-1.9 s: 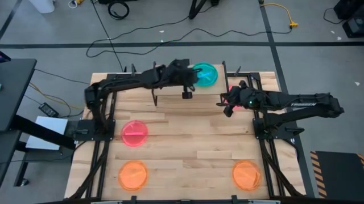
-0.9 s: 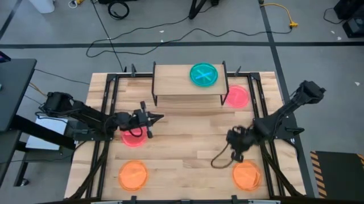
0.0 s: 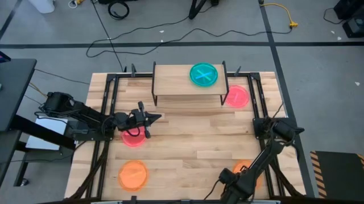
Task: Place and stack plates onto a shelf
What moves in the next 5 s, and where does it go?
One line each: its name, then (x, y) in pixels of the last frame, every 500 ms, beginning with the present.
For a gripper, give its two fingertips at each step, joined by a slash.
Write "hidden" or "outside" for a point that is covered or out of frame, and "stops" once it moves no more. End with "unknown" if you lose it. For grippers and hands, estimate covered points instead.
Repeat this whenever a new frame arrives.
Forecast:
orange plastic plate: (246, 175) (246, 175) (247, 175) (241, 168) (227, 152) (190, 113) (165, 83) (168, 79) (170, 79) stops
robot's right gripper: (235, 189)/(238, 184) (236, 185)/(240, 181) (236, 182)/(239, 179) (237, 182)/(237, 182) (226, 167)/(226, 167) (192, 125)/(192, 124) (172, 94)/(172, 94) (177, 91)/(176, 91) (178, 90)/(178, 89) (177, 88)/(176, 84) (177, 100)/(177, 100)

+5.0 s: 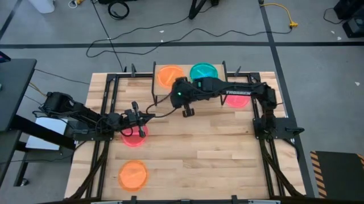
pink plastic plate: (134, 133) (134, 133) (134, 133) (134, 133) (134, 133) (134, 133) (134, 133) (134, 132) (137, 131) (146, 121) (163, 96)
robot's left gripper: (155, 114)/(156, 115) (162, 117)/(162, 117) (161, 129)/(161, 129) (144, 141)/(144, 145) (140, 143)/(142, 149) (141, 139)/(143, 145) (140, 140)/(141, 145) (139, 141)/(140, 145) (139, 143)/(140, 143) (147, 137)/(147, 138) (164, 109)/(165, 109)
robot's right gripper: (177, 100)/(177, 100) (182, 115)/(182, 115) (200, 119)/(200, 119) stops

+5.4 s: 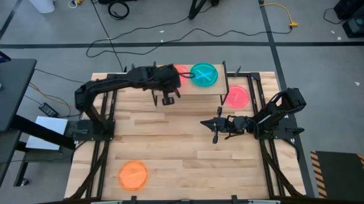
robot's left gripper: (174, 87)/(174, 88) (173, 85)/(173, 85) (173, 85)/(173, 85) (171, 83)/(172, 85) (176, 104)/(176, 105) (165, 127)/(165, 127) (153, 131)/(153, 131) (150, 137)/(150, 138) stops
robot's right gripper: (200, 122)/(200, 122) (200, 122)/(200, 122) (200, 122)/(200, 122) (200, 122)/(200, 122) (201, 125)/(201, 125) (189, 139)/(189, 138) (163, 165)/(163, 165) (151, 177)/(150, 173) (149, 180)/(147, 176) (147, 183)/(144, 176) (148, 179)/(145, 174)

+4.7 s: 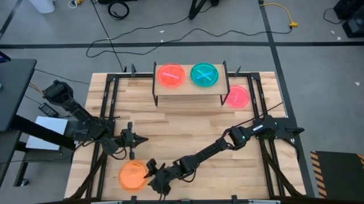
orange plastic plate: (133, 176) (133, 175) (132, 172) (137, 162) (155, 158) (162, 150) (167, 146) (168, 144) (167, 141) (167, 139) (168, 105)
robot's right gripper: (148, 184)/(144, 178) (149, 178)/(145, 173) (146, 173)/(145, 171) (148, 171)/(147, 170) (165, 167)/(165, 167) (171, 159)/(170, 159) (176, 157)/(176, 157) (178, 159)/(176, 154) (174, 154)/(173, 152) (173, 149)/(173, 149) (174, 131)/(174, 131)

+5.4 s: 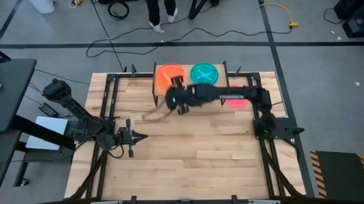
pink plastic plate: (237, 96) (237, 96) (237, 96) (237, 96) (237, 96) (237, 96) (237, 96) (237, 96) (235, 100) (236, 109) (236, 119)
robot's left gripper: (148, 136)/(148, 136) (149, 136)/(149, 137) (149, 135)/(149, 136) (150, 135)/(150, 135) (153, 131)/(153, 132) (171, 123)/(171, 124) (176, 120)/(176, 120) stops
robot's right gripper: (173, 94)/(173, 94) (174, 83)/(174, 83) (174, 85)/(174, 83) (175, 85)/(175, 84) (193, 108)/(193, 108) (213, 117)/(213, 117) (233, 104)/(233, 104) (238, 97)/(238, 97) (234, 107)/(234, 107) (233, 118)/(233, 118) (229, 132)/(230, 132)

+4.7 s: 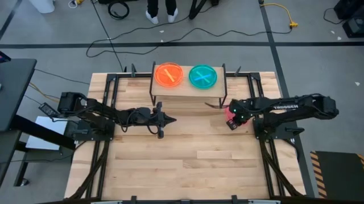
pink plastic plate: (238, 115) (235, 122) (234, 122) (230, 123) (226, 124) (221, 126) stops
robot's left gripper: (176, 120)/(176, 120) (176, 120)/(176, 120) (176, 120)/(176, 120) (176, 121)/(176, 121) (185, 126)/(185, 126) (195, 130)/(195, 133) (206, 132)/(204, 137) (208, 127)/(206, 133) (208, 127)/(206, 132) stops
robot's right gripper: (234, 124)/(234, 124) (222, 135)/(222, 135) (237, 122)/(237, 122) (221, 128)/(221, 128) (210, 133)/(210, 133) (216, 125)/(216, 125) (217, 123)/(217, 123) stops

